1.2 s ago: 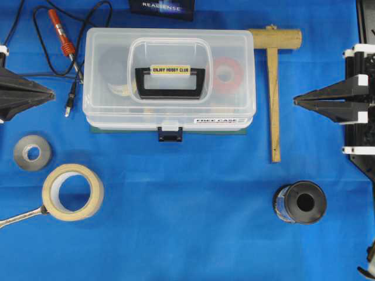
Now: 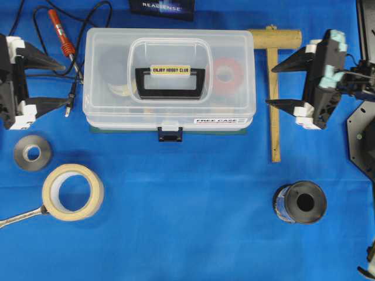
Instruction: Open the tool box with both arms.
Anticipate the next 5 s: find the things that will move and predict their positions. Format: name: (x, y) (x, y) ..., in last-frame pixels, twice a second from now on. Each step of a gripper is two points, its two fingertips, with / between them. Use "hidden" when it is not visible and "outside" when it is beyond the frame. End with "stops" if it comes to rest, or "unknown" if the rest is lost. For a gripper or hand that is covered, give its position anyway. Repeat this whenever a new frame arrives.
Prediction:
clear plastic tool box lid: (169, 73) (169, 73) (169, 73) (169, 66) (168, 58) (167, 50) (170, 35) (171, 11) (171, 6) stops
robot's left gripper: (64, 64)/(72, 103) (75, 59)/(84, 98) (77, 57)/(85, 97) (73, 50)/(82, 91) (64, 31)/(77, 72) (55, 5)/(74, 46) outside/(79, 27) outside/(85, 3) outside outside outside
robot's right gripper: (267, 104)/(276, 67) (252, 100)/(262, 63) (251, 99)/(261, 63) (253, 92)/(263, 54) (257, 80)/(269, 40) (258, 63)/(273, 25) (261, 40)/(280, 4) (259, 16)/outside outside outside outside

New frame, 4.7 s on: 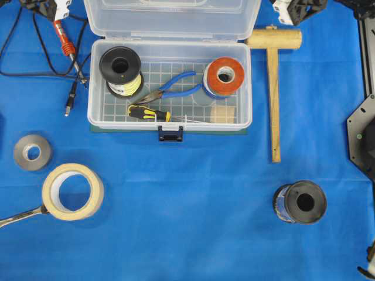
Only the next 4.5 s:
robot's left gripper: outside outside outside/(76, 20) (68, 59)/(74, 102) (64, 73)/(66, 117) (50, 88)/(49, 131) (49, 90)/(49, 132) stops
robot's right gripper: outside outside (268, 26)/outside (259, 119)/(264, 77) (269, 138)/(269, 95) (295, 142)/(295, 101) (297, 145)/(297, 106) stops

